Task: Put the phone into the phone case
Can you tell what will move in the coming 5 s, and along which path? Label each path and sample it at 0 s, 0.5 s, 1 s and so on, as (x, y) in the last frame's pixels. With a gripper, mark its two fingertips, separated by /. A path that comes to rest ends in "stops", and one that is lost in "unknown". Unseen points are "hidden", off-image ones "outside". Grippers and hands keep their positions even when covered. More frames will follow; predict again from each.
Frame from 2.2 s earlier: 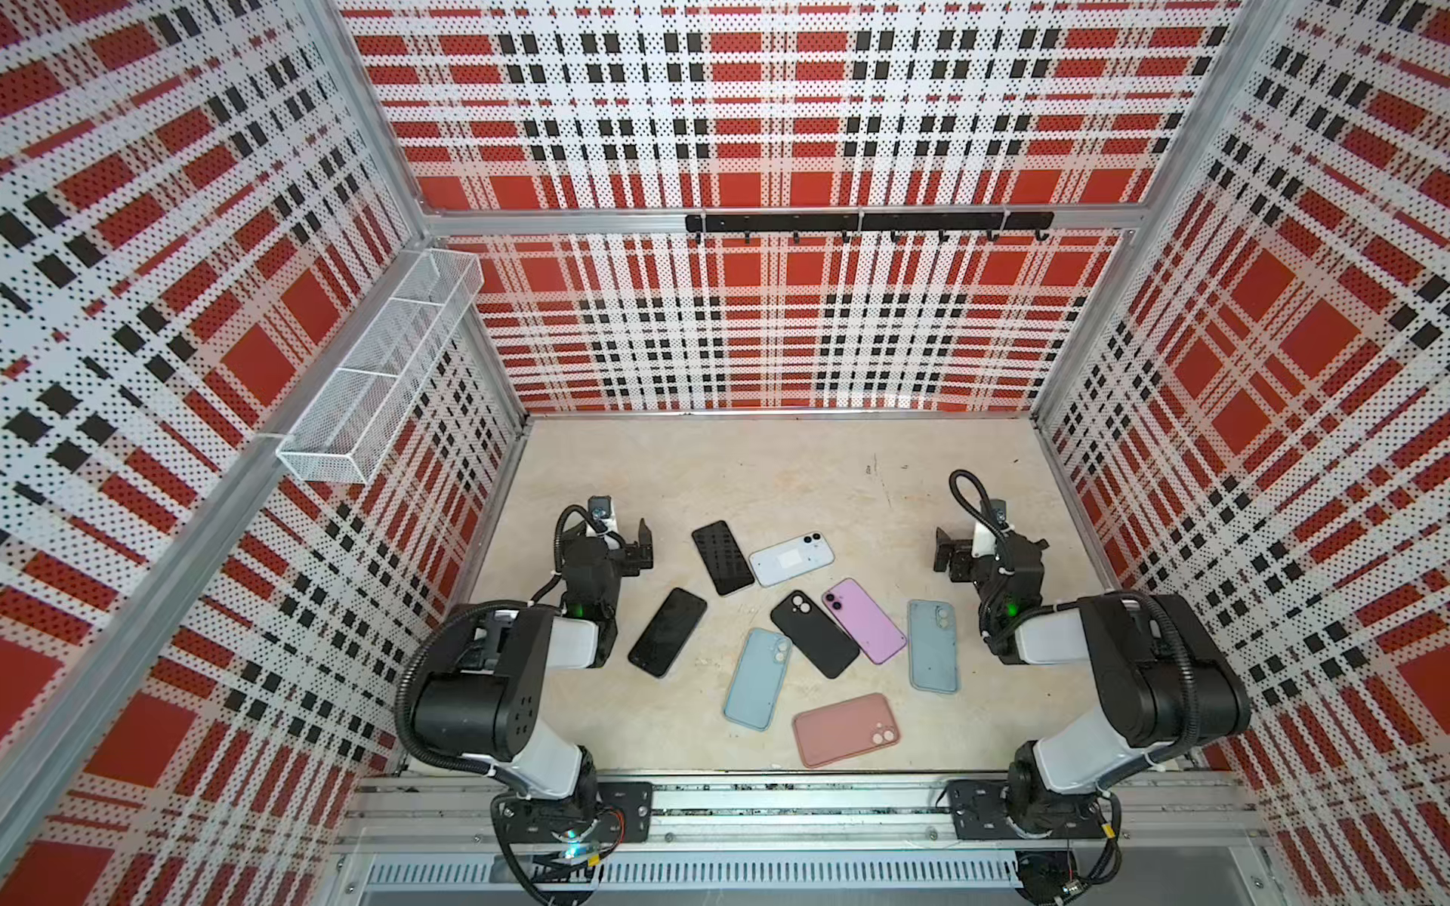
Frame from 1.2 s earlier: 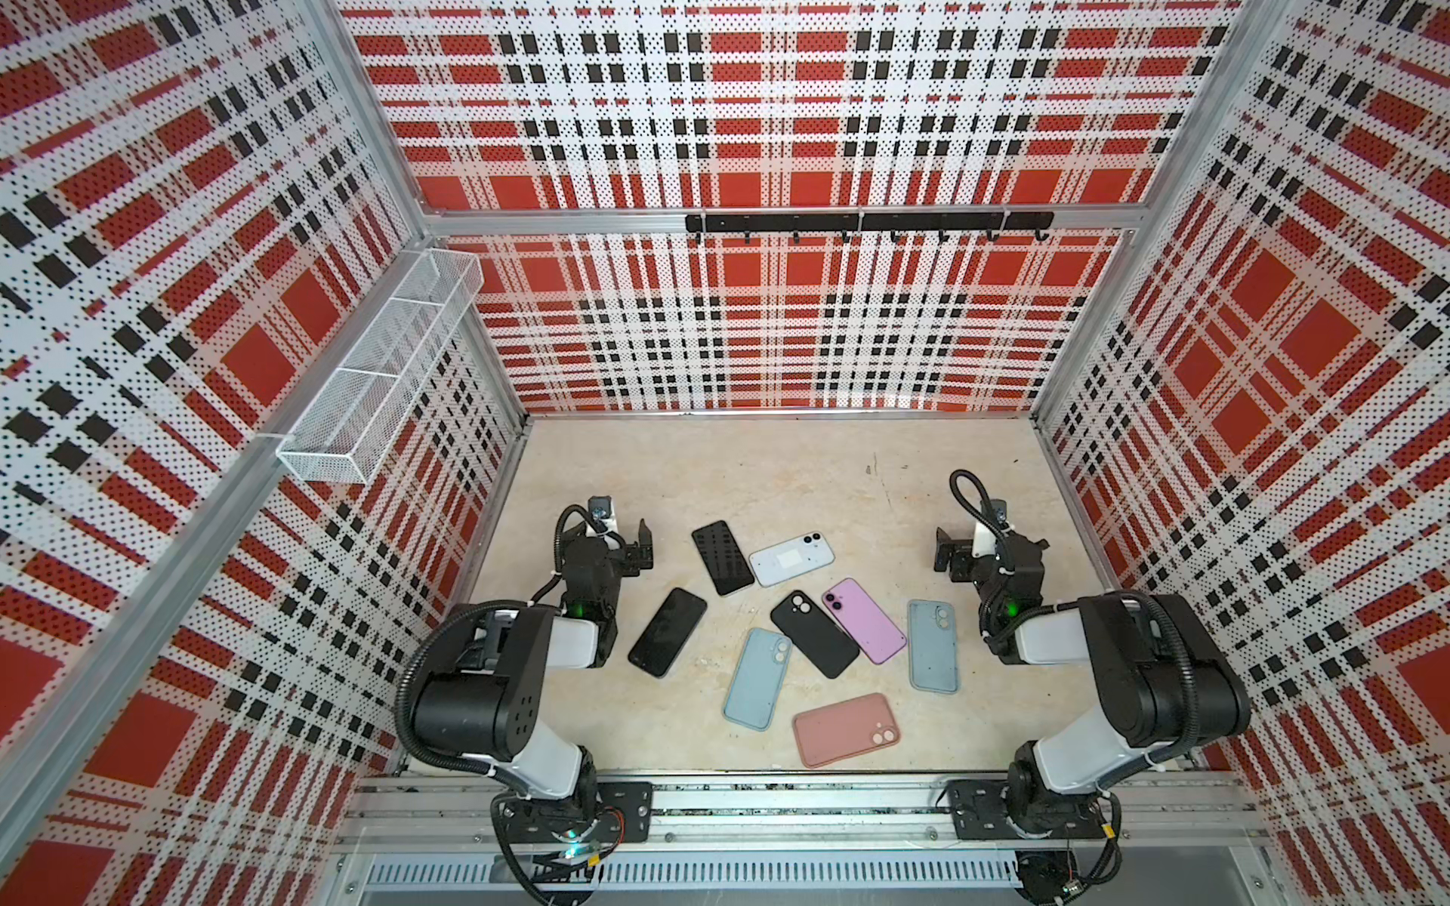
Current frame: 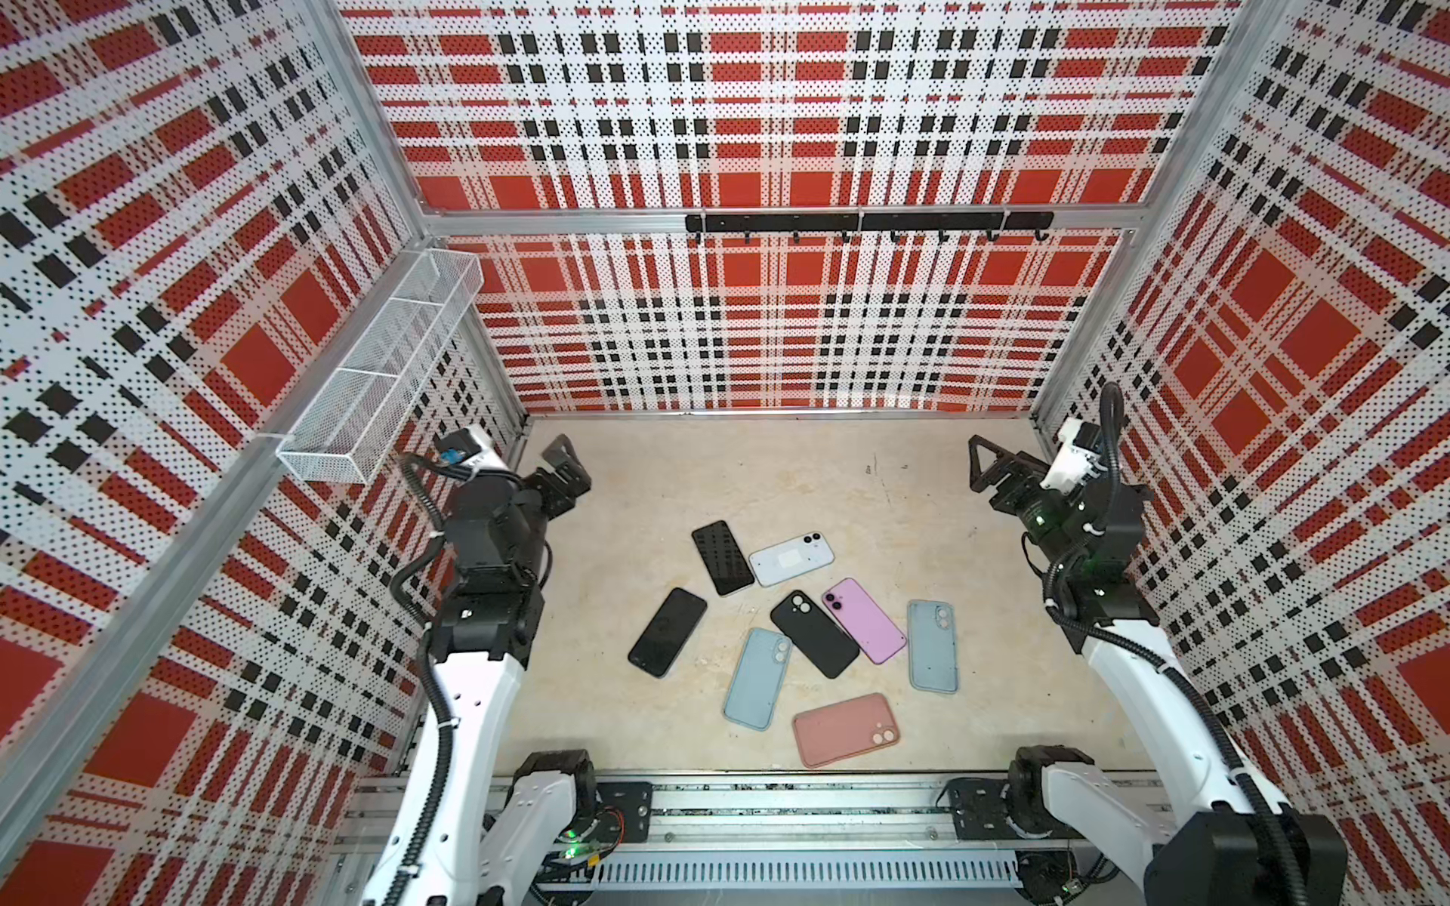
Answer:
black phone: (723, 557) (723, 557) (723, 557) (723, 557) (721, 557) (719, 556) (728, 549) (753, 535) (775, 523) (787, 522) (800, 521)
robot's left gripper: (511, 472)/(566, 441) (642, 513)/(698, 500) (686, 544)/(737, 531) (693, 567)/(739, 548) (701, 569)/(742, 552) (702, 565)/(736, 554) (700, 544)/(735, 545) (724, 511)/(758, 523) (768, 510)/(796, 533) (786, 511)/(812, 537) (786, 511)/(812, 537)
robot's right gripper: (972, 440)/(1013, 455) (837, 494)/(886, 482) (843, 524)/(894, 512) (847, 518)/(899, 507) (845, 516)/(895, 506) (846, 515)/(896, 505) (863, 503)/(914, 501) (881, 465)/(926, 476) (852, 463)/(877, 481) (812, 479)/(831, 497) (805, 493)/(816, 503)

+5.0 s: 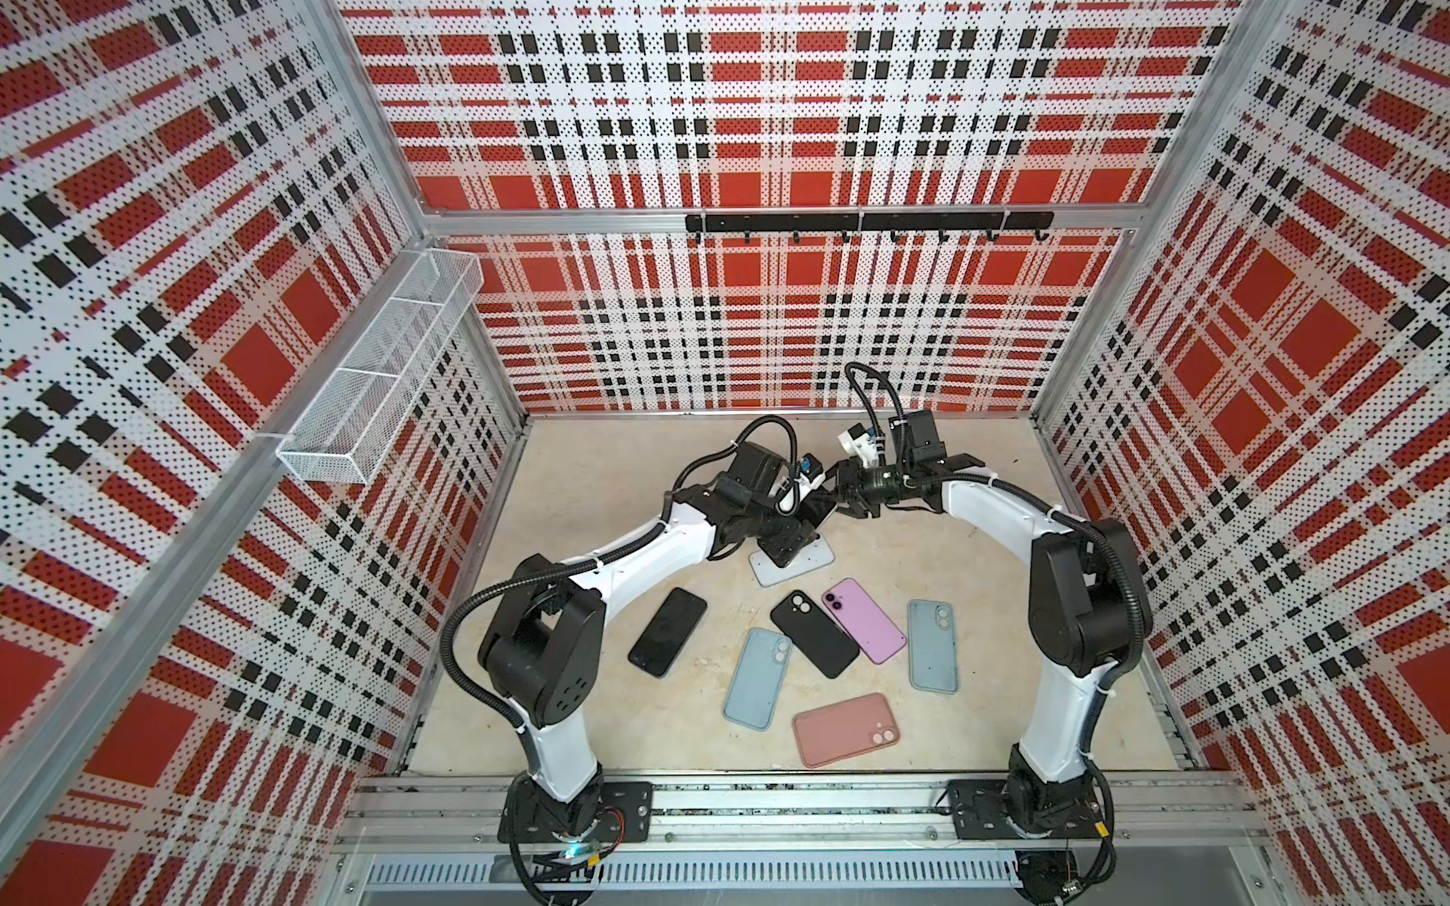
black phone: (800, 521) (803, 517) (822, 489) (822, 465) (806, 460) (797, 464) (794, 471) (797, 482) (802, 487) stops
robot's left gripper: (786, 511)/(812, 537) (787, 506)/(813, 533) (753, 482)/(791, 507) (737, 504)/(764, 496) (771, 481)/(779, 470) (781, 473)/(782, 471) (772, 481)/(773, 480) (776, 489)/(776, 489) stops
robot's right gripper: (805, 493)/(816, 503) (807, 499)/(810, 501) (829, 480)/(831, 482) (847, 439)/(848, 441) (824, 444)/(824, 446) (822, 445)/(822, 447) (841, 439)/(839, 445) (840, 452)/(841, 455) (834, 461)/(833, 463) (822, 473)/(821, 474) (821, 473)/(821, 473)

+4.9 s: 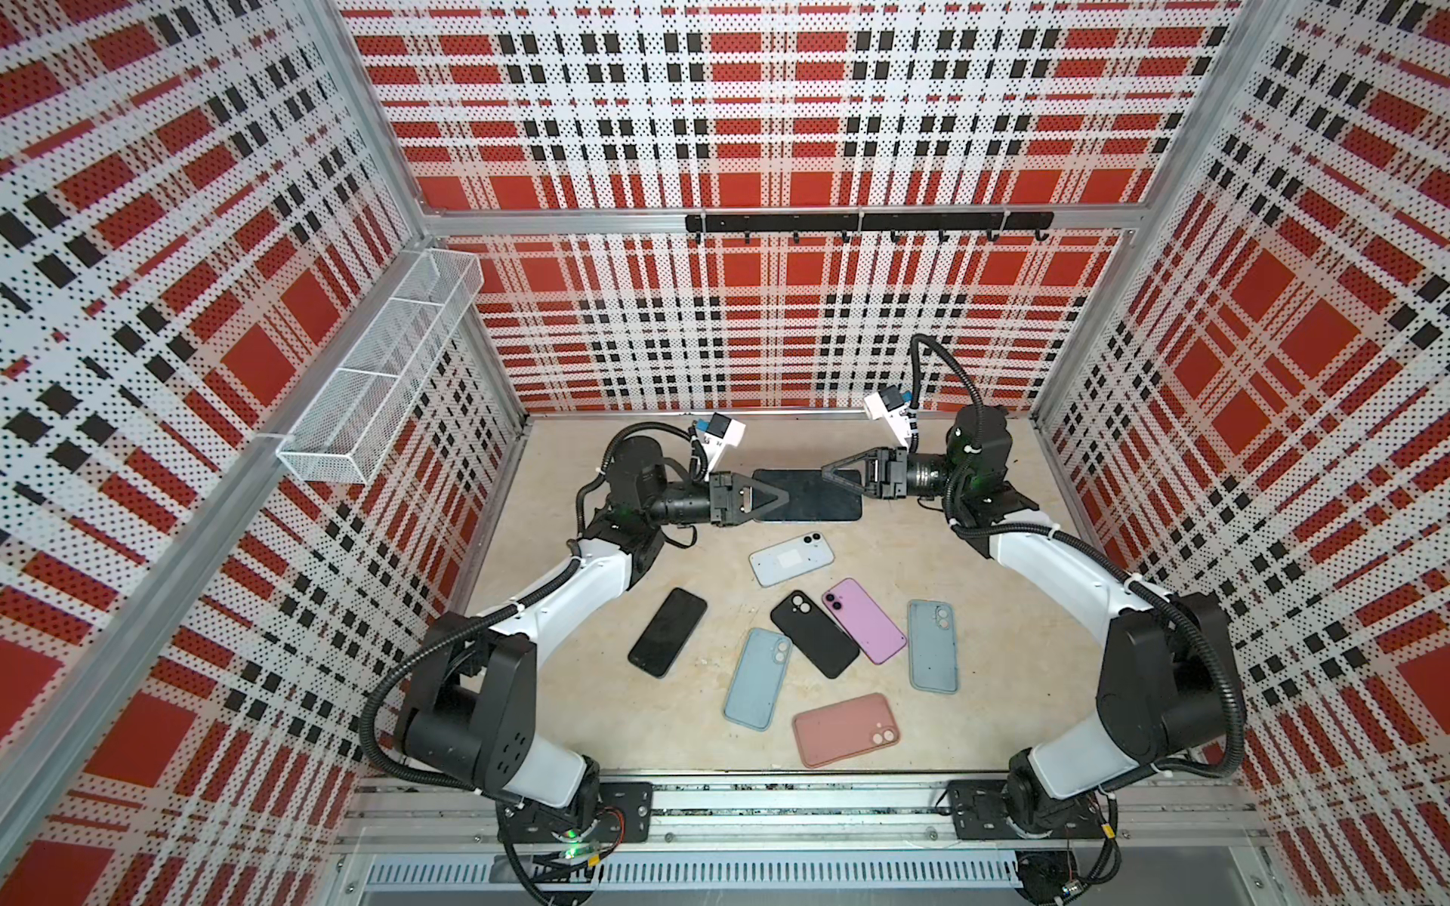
black phone: (807, 494) (834, 476) (913, 492) (926, 514) stops
black phone case: (813, 634) (813, 634) (813, 634) (813, 634) (813, 633) (811, 617) (783, 560) (713, 526) (700, 530) (698, 538) (698, 541)
robot's left gripper: (786, 497)/(786, 496) (762, 484)/(768, 479) (773, 531)/(803, 540) (767, 596)/(796, 612) (768, 603)/(784, 612) (775, 600)/(775, 600) (729, 539)/(729, 539) (671, 543)/(671, 543) (660, 547)/(660, 547) (654, 557)/(667, 551) (661, 493)/(694, 499)
robot's right gripper: (822, 474)/(821, 474) (855, 456)/(856, 456) (926, 473)/(928, 474) (950, 505)/(953, 506) (948, 513)/(950, 514) (948, 511)/(951, 513) (949, 508)/(951, 509) stops

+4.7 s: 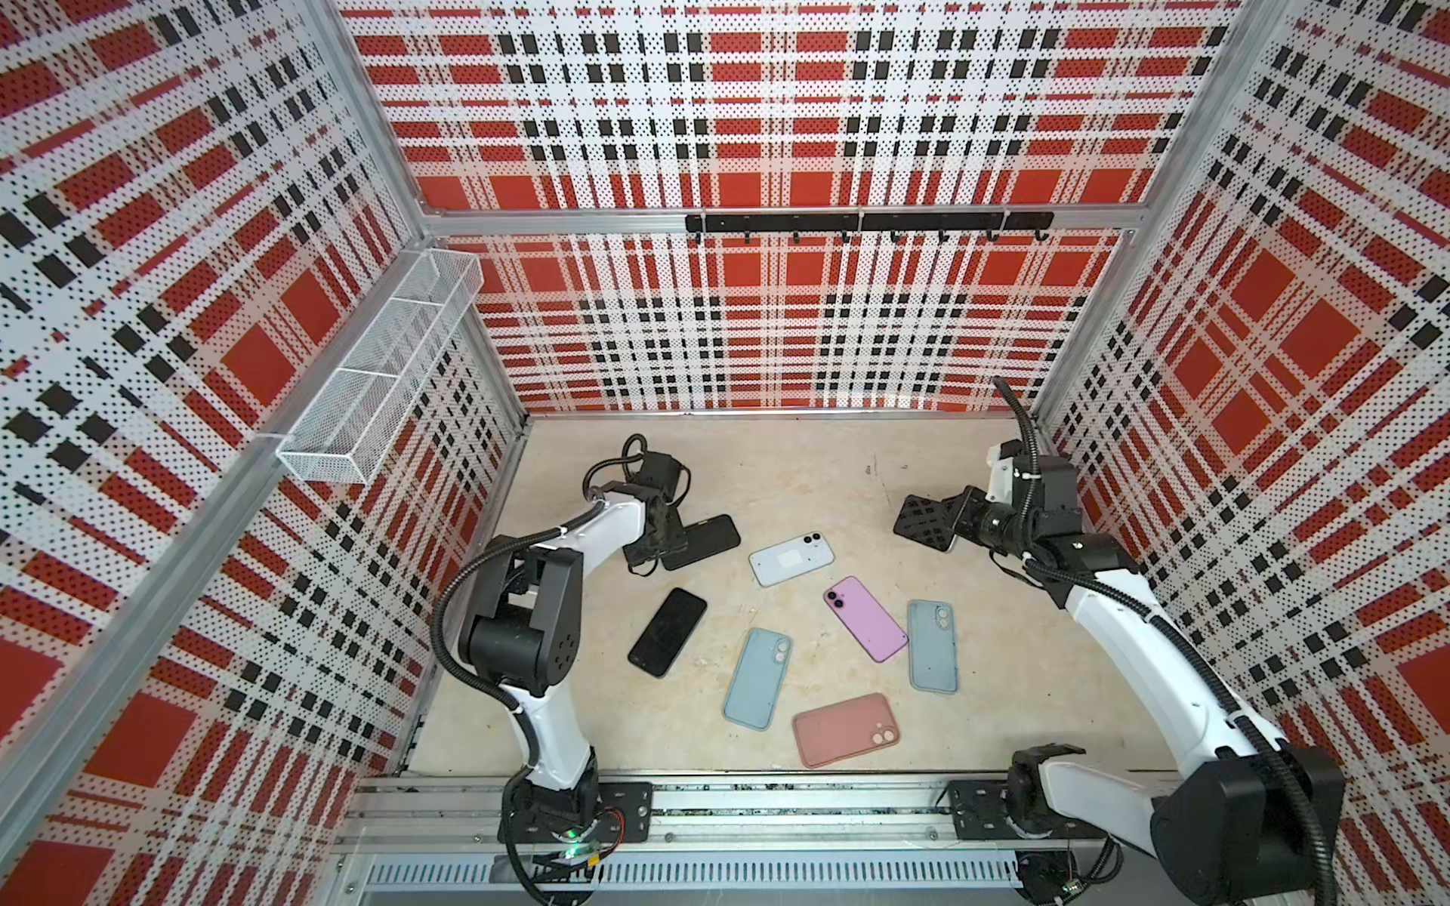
black phone case: (698, 541) (698, 541) (698, 541) (695, 539) (693, 534) (691, 510) (699, 514) (706, 519) (709, 521) (709, 521) (714, 509)
robot's left gripper: (646, 553)/(672, 544) (698, 486)/(725, 505) (684, 491)/(705, 513) (690, 518)/(707, 536) (680, 521)/(684, 525) (674, 503)/(674, 503) (680, 533)/(680, 533) (682, 535)/(695, 519) (668, 478)/(695, 479) (668, 512)/(689, 516) (678, 507)/(681, 507)

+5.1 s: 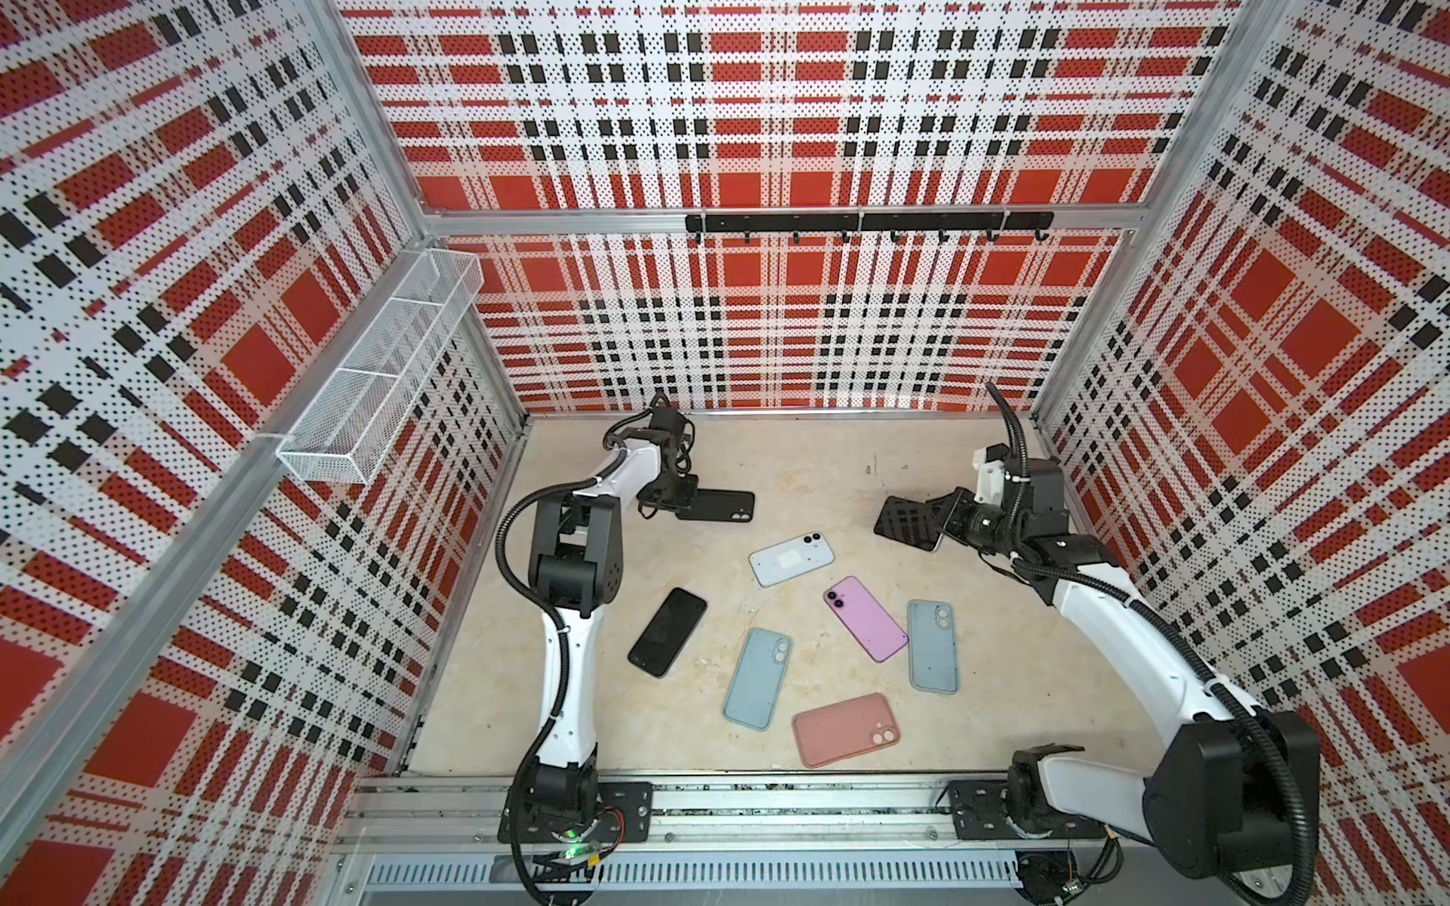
black phone: (913, 523) (875, 501) (806, 492) (756, 502) (731, 521) stops
black phone case: (716, 505) (727, 528) stops
robot's left gripper: (680, 507)/(681, 508) (688, 534)/(690, 534) (659, 531)/(690, 525) (670, 530)/(702, 506) (674, 533)/(703, 506) (679, 540)/(708, 513) stops
robot's right gripper: (927, 505)/(929, 507) (897, 486)/(899, 487) (813, 471)/(815, 472) (759, 483)/(761, 484) (745, 501)/(747, 503) (742, 501)/(744, 502) (738, 502)/(740, 503) (732, 500)/(735, 502) (734, 504)/(744, 510) (733, 495)/(753, 504) (741, 487)/(762, 493)

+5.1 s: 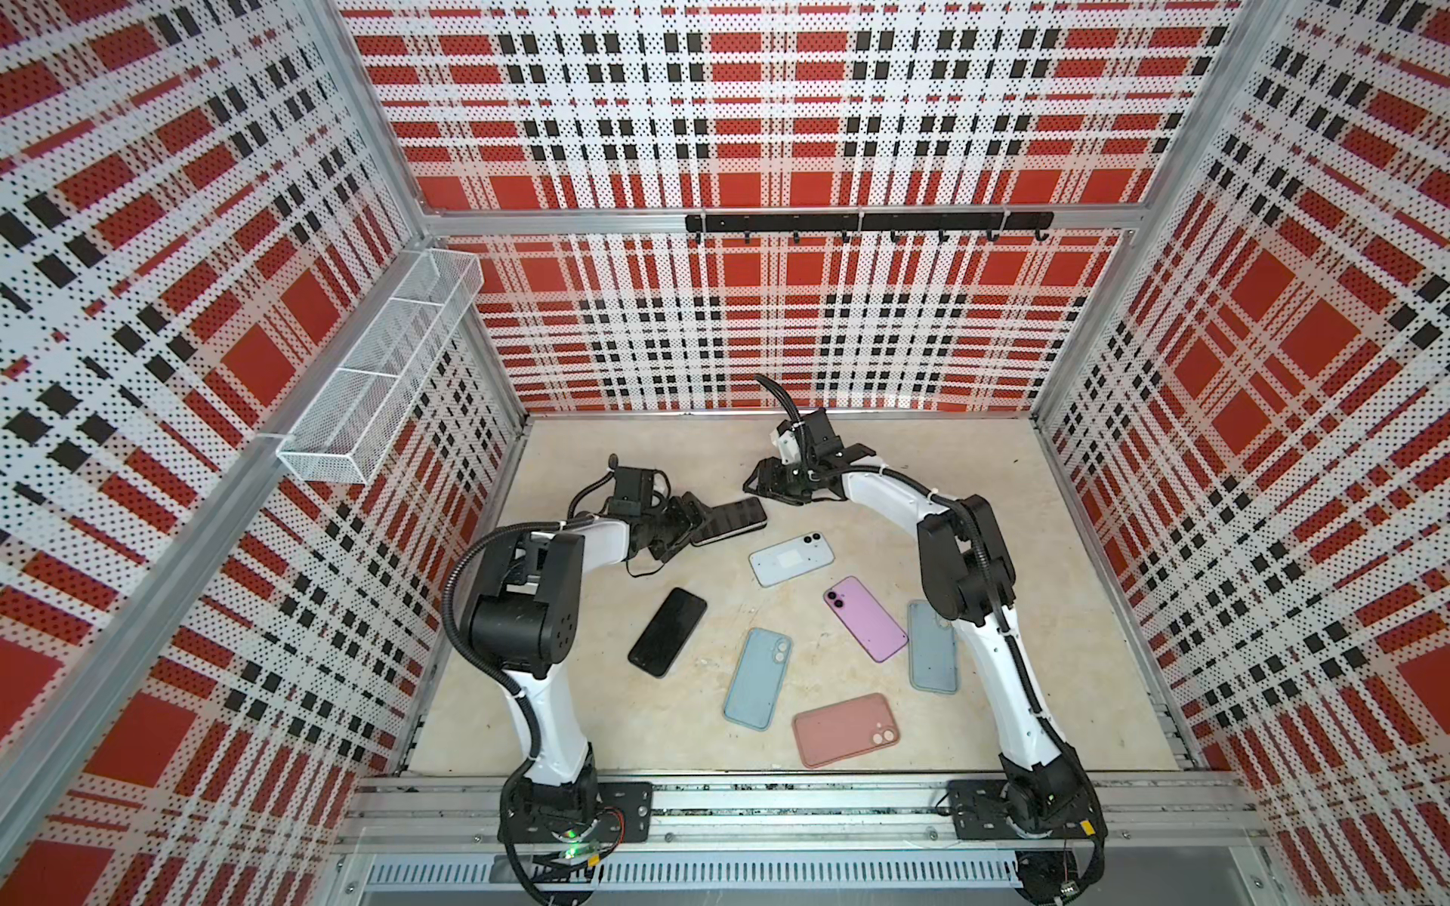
robot's left gripper: (690, 540)/(715, 515) (686, 547)/(709, 531) (689, 548)/(711, 533) (692, 545)/(709, 533) (687, 544)/(701, 534) (685, 552)/(708, 542) (679, 554)/(702, 545) (676, 544)/(705, 529) (692, 533)/(711, 519) stops
robot's right gripper: (744, 487)/(765, 493) (754, 508)/(775, 511) (758, 515)/(771, 517) (757, 515)/(763, 516) (754, 515)/(770, 517) (758, 508)/(776, 511) (758, 504)/(776, 508) (752, 490)/(773, 495) (747, 504)/(768, 511) stops

